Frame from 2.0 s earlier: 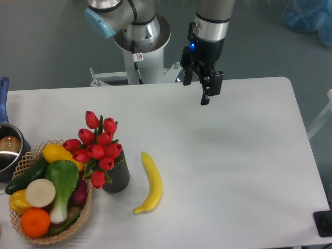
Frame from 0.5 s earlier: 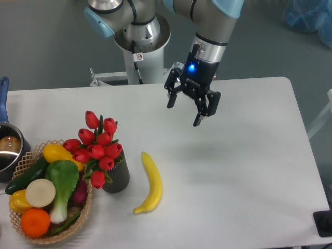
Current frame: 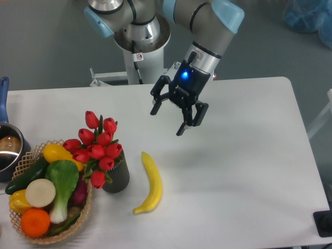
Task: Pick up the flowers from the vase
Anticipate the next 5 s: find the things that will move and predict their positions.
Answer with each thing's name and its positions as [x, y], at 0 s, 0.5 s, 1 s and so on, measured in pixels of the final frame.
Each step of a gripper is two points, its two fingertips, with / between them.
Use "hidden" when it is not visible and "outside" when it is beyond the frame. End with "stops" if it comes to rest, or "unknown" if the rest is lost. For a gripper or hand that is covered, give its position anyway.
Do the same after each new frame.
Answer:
gripper: [177, 134]/[153, 115] [161, 143]/[139, 121] [151, 147]/[129, 124] [142, 157]/[122, 132] [133, 157]/[114, 132] [127, 158]/[110, 133] [119, 162]/[104, 136] [116, 166]/[101, 139] [112, 170]/[98, 143] [109, 173]/[95, 146] [108, 171]/[94, 144]

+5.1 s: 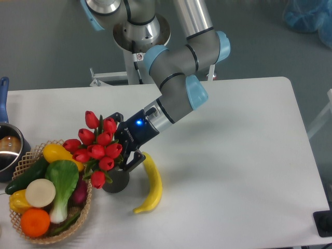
red tulip bouquet: [96, 149] [96, 149] [91, 147] [92, 148] [93, 147] [96, 142] [100, 135] [97, 128] [96, 121] [96, 113] [94, 97]
gripper: [107, 171]/[94, 143] [104, 169]/[91, 142] [99, 166]/[90, 148] [98, 164]/[92, 152] [98, 162]/[93, 154] [100, 160]/[95, 151] [101, 153]/[96, 144] [95, 148]/[89, 138] [94, 143]/[88, 132] [94, 138]/[87, 128] [88, 122]/[80, 110]

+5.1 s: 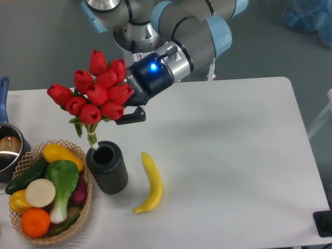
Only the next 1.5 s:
red tulip bouquet: [94, 95] [142, 94] [186, 99] [206, 107]
gripper: [88, 122]/[80, 110] [133, 122]/[123, 111] [189, 125]/[178, 116] [196, 136]/[185, 127]

